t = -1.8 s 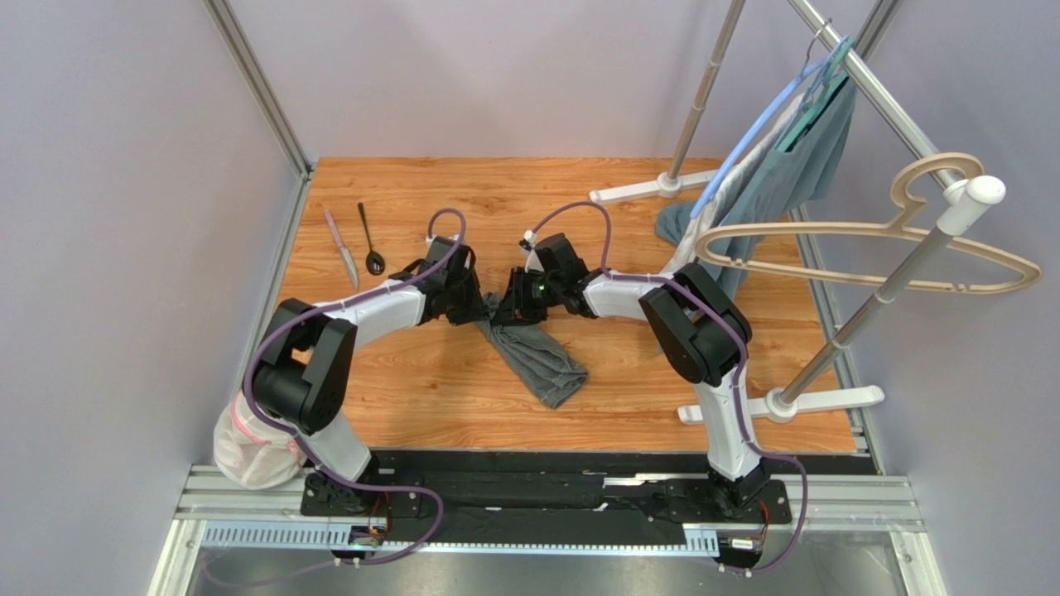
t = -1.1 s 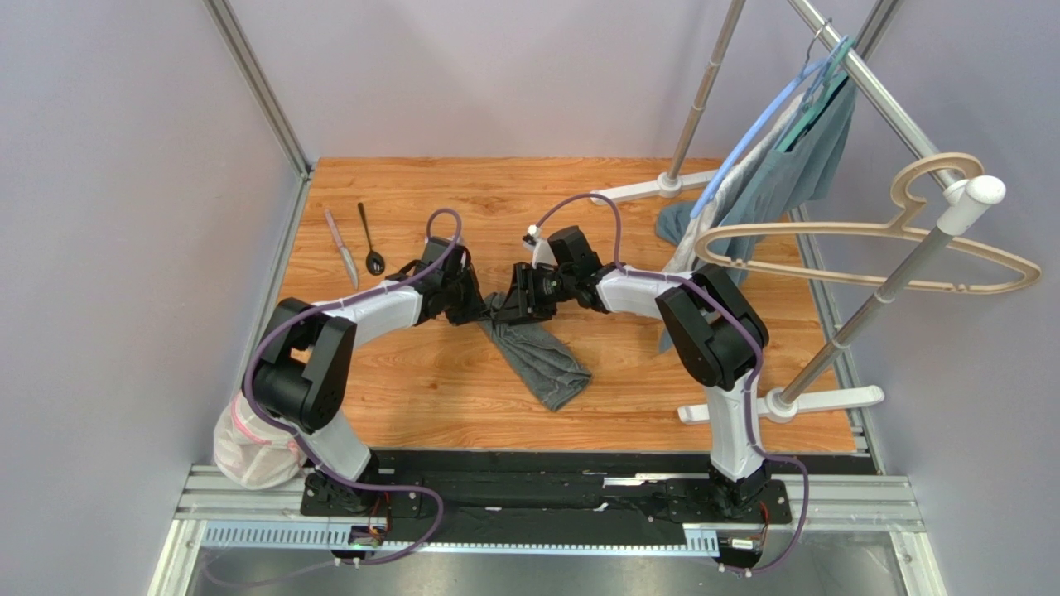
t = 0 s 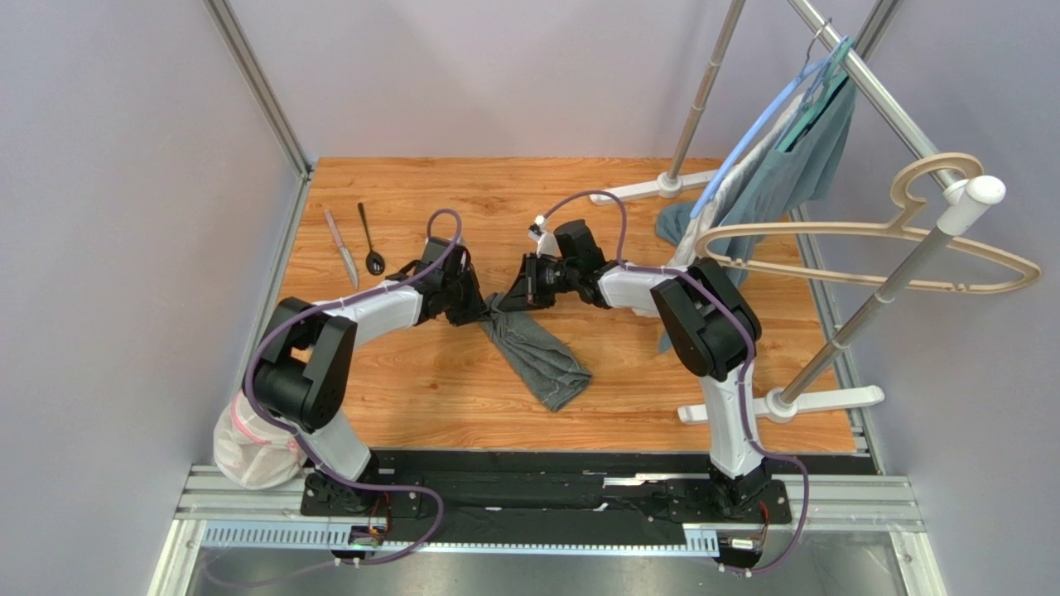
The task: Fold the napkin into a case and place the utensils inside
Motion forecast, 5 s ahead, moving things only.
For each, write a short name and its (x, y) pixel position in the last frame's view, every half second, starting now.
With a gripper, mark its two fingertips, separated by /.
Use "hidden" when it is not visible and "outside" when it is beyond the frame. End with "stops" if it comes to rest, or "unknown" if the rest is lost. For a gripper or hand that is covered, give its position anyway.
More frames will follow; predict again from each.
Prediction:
robot's right gripper: (499, 307)/(499, 307) (496, 315)/(497, 316) (492, 313)/(492, 314) (500, 317)/(500, 317) (499, 318)/(499, 318) (500, 317)/(500, 317) (497, 316)/(497, 316) (489, 323)/(490, 323) stops

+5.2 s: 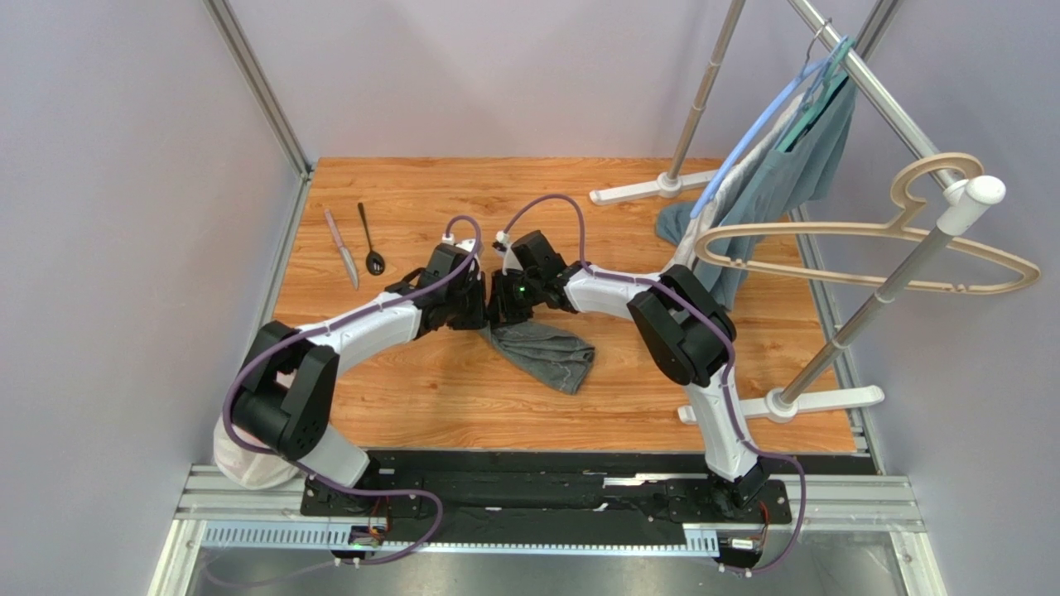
robot's left gripper: (490, 322)/(490, 322) (478, 325)/(487, 323) (463, 307)/(472, 305) (469, 330)/(474, 328) (469, 325)/(472, 324) (469, 329)/(469, 329) (469, 327)/(469, 327) (476, 324)/(476, 324) (464, 327)/(472, 325) (467, 335)/(467, 335) (473, 331)/(473, 331)

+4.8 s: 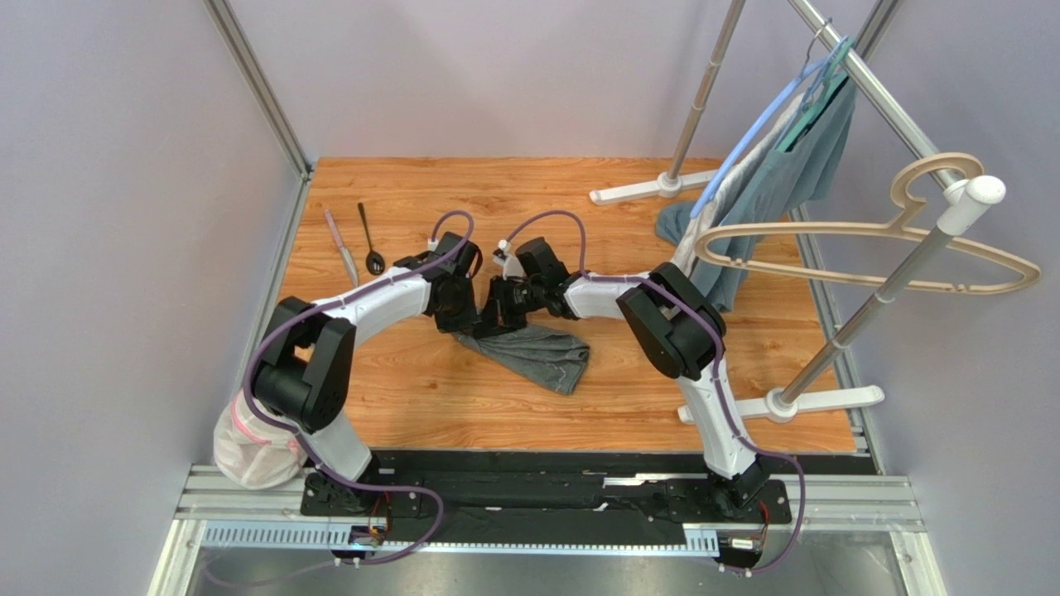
robot's left gripper: (471, 332)/(471, 332) (473, 330)/(473, 330) (477, 328)/(477, 328) (479, 325)/(479, 325) (462, 312)/(484, 308) (486, 365)/(486, 365) (530, 381)/(530, 381) (534, 385)/(534, 385) (530, 386)/(530, 386) (514, 319)/(514, 319) (510, 354)/(510, 354)
robot's right gripper: (474, 334)/(474, 334) (498, 311)/(498, 311) (479, 337)/(479, 337) (492, 325)/(493, 325) (530, 314)/(531, 314) (558, 336)/(559, 336) (566, 348)/(567, 348) (550, 369)/(550, 369) stops

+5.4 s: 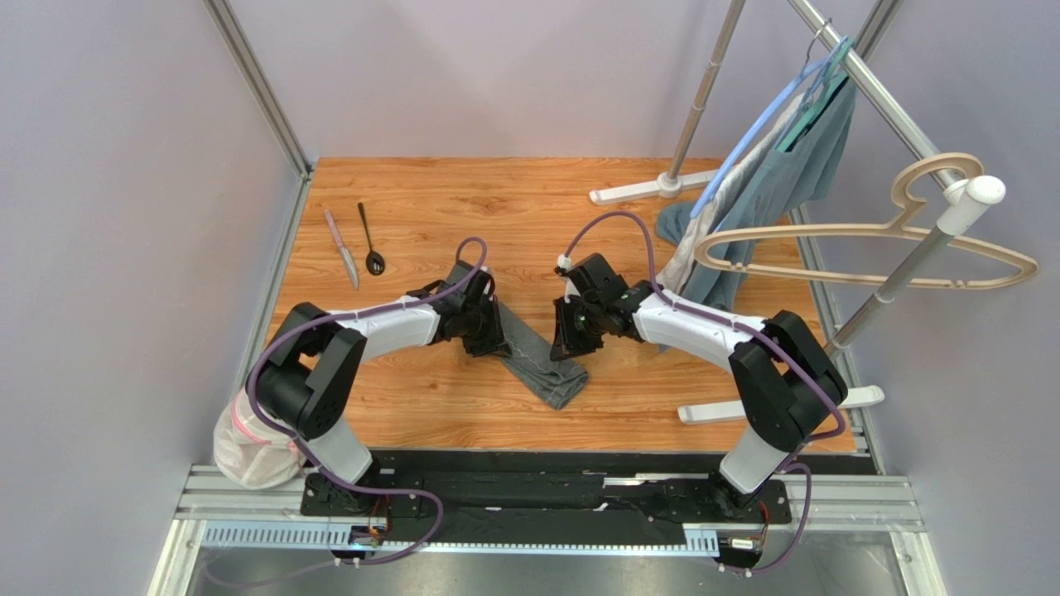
grey cloth napkin: (533, 356) (532, 356) (533, 356) (533, 353) (527, 348) (518, 360) (497, 373) (467, 381) (490, 366) (509, 353) (515, 346)
robot's left gripper: (509, 353)/(509, 353) (509, 353)/(509, 353) (509, 352)/(509, 352) (512, 349)/(512, 349) (504, 345)/(504, 345) (472, 318)/(472, 318) (422, 324)/(422, 324) (415, 338)/(415, 338) (427, 348)/(427, 348) (461, 327)/(461, 327) (490, 303)/(490, 303)
robot's right gripper: (552, 358)/(552, 358) (552, 384)/(552, 384) (532, 369)/(548, 357) (520, 389)/(537, 366) (515, 369)/(521, 362) (518, 364)/(518, 364) (487, 376)/(487, 376) (458, 369)/(458, 369) (496, 357)/(496, 357) (517, 343)/(517, 343) (527, 334)/(536, 340)

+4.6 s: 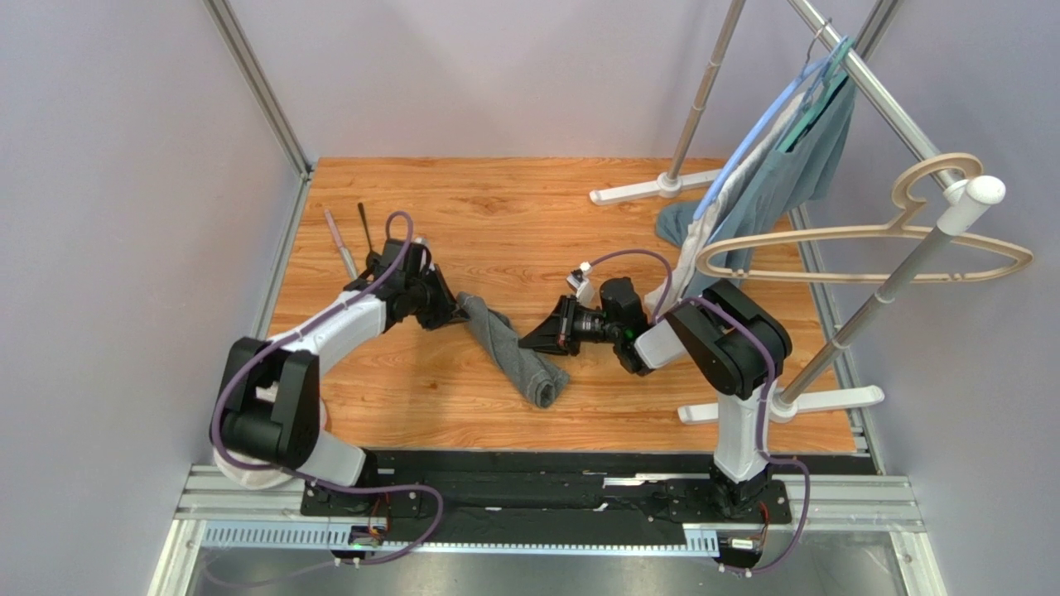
grey cloth napkin: (512, 351) (515, 345) (520, 345) (524, 345) (524, 344) (525, 320) (525, 315) (518, 315) stops
robot's left gripper: (468, 318)/(468, 318) (493, 301)/(493, 301) (502, 299)/(502, 299) (498, 305)/(498, 305) (499, 316)/(499, 316) (489, 322)/(489, 322) (482, 316)/(482, 316) (466, 316)/(466, 316) (449, 313)/(449, 313) (443, 321)/(443, 321) (448, 336)/(448, 336)
robot's right gripper: (519, 342)/(519, 342) (530, 328)/(544, 335) (535, 361)/(544, 359) (556, 362)/(566, 359) (567, 392)/(578, 388) (579, 316)/(588, 313) (569, 299)/(583, 295) (567, 298)/(579, 297) (557, 278)/(570, 278) (549, 277)/(562, 276) (546, 280)/(560, 278)

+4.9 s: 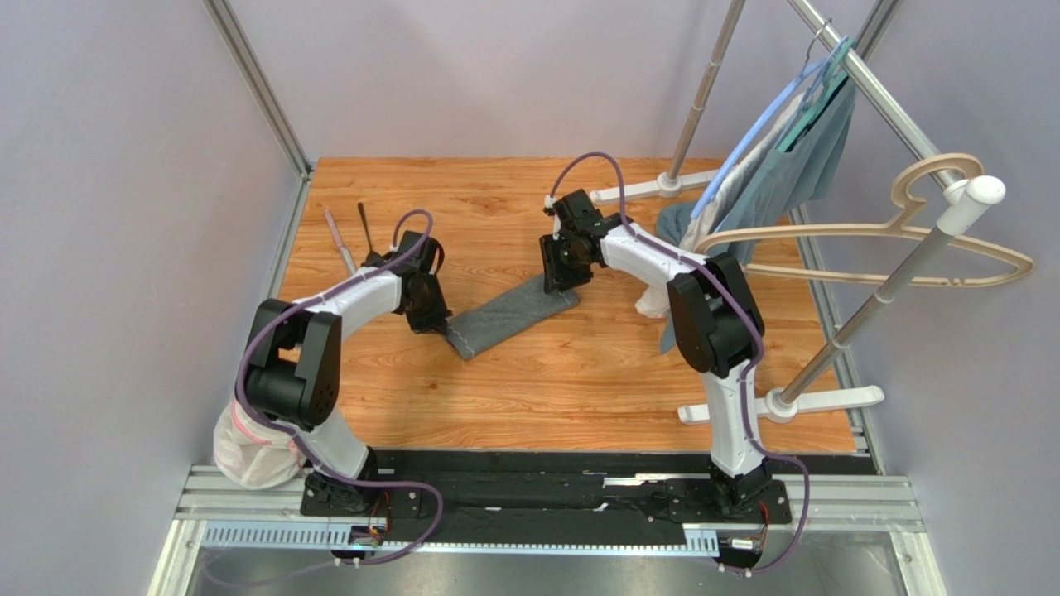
black spoon: (371, 243) (371, 243) (371, 243) (371, 243) (371, 243) (411, 221) (456, 269) (468, 283) (500, 279) (503, 283) (500, 292)
robot's left gripper: (446, 331)/(446, 331) (457, 336)/(460, 335) (394, 266)/(409, 257) (347, 221)/(361, 216) (366, 248)/(375, 244) (404, 234)/(404, 234) (475, 287)/(475, 287) (472, 304)/(472, 304) (434, 290)/(458, 303) (466, 266)/(490, 304) (503, 283)/(503, 284)
robot's right gripper: (549, 289)/(563, 287) (528, 251)/(547, 245) (523, 288)/(555, 283) (526, 305)/(557, 297) (524, 309)/(553, 301) (529, 312)/(562, 302) (488, 348)/(510, 320) (471, 344)/(472, 343) (514, 303)/(515, 304) (509, 310)/(510, 311) (494, 317)/(495, 319)

